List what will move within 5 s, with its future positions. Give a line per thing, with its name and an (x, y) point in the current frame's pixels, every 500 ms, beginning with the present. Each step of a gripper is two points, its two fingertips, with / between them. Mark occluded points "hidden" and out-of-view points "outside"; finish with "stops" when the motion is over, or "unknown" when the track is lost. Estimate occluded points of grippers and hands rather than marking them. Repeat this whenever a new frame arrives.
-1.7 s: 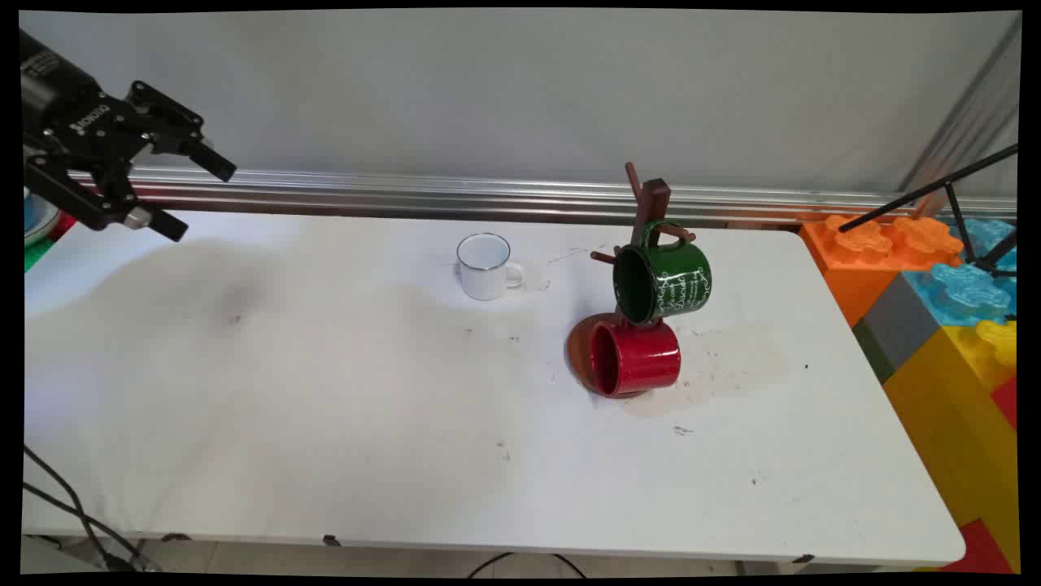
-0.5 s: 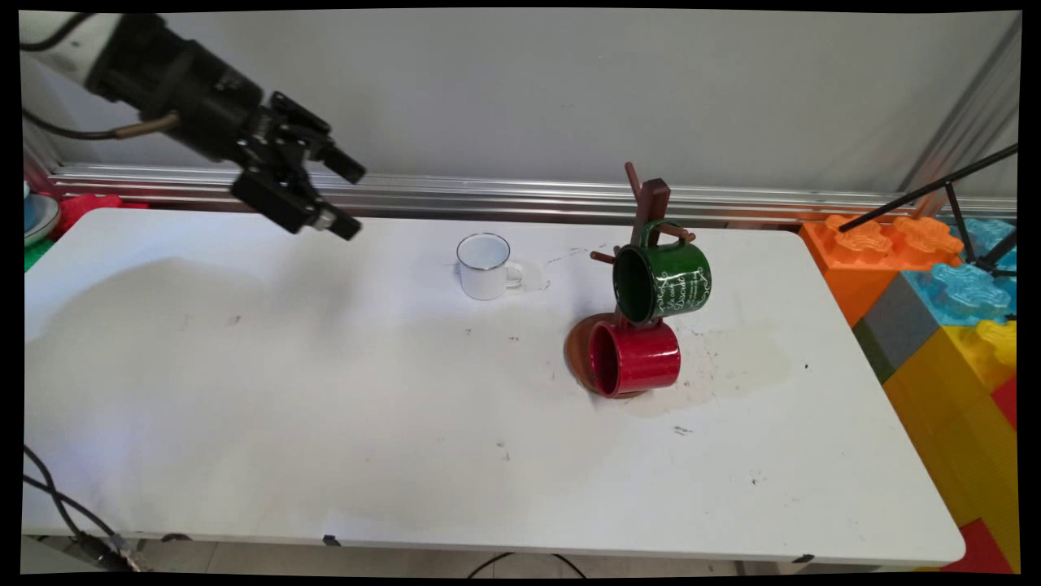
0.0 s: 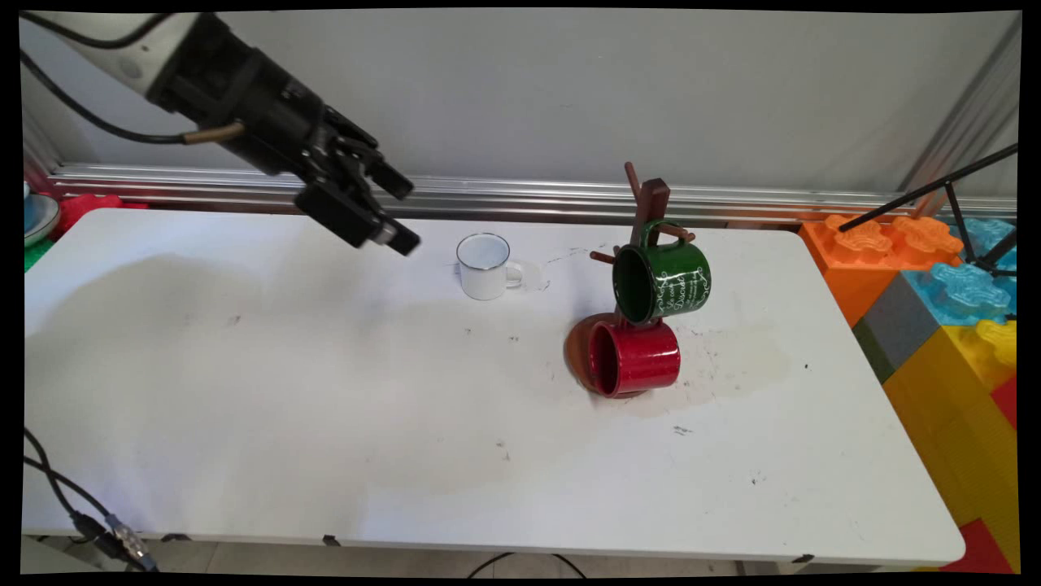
robot gripper: (415, 247)/(408, 192) (489, 286)/(470, 231) (557, 316)/(527, 261) (602, 327)/(564, 274) (628, 328)/(583, 281) (648, 317)/(596, 279) (666, 307)/(611, 276) (686, 304)/(630, 274) (697, 302)/(656, 279) (694, 296)/(684, 290) (703, 295)/(693, 289)

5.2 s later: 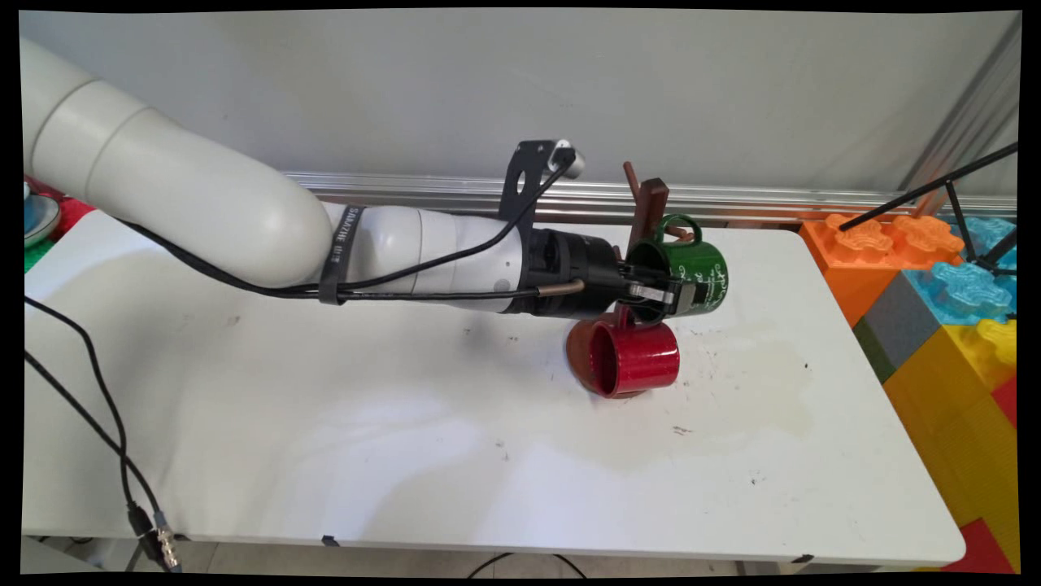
green mug: (678, 277) (692, 277) (656, 267) (615, 256) (574, 247) (522, 244) (470, 241) (446, 260) (434, 278) (434, 297) (442, 311)
robot gripper: (708, 295)/(698, 288) (717, 296)/(707, 290) (676, 290)/(668, 283) (631, 283)/(626, 275) (584, 276)/(582, 268) (527, 273)/(527, 265) (470, 270)/(472, 262) (439, 290)/(443, 281) (425, 308)/(429, 300) (425, 326)/(428, 318) (435, 338)/(437, 330)

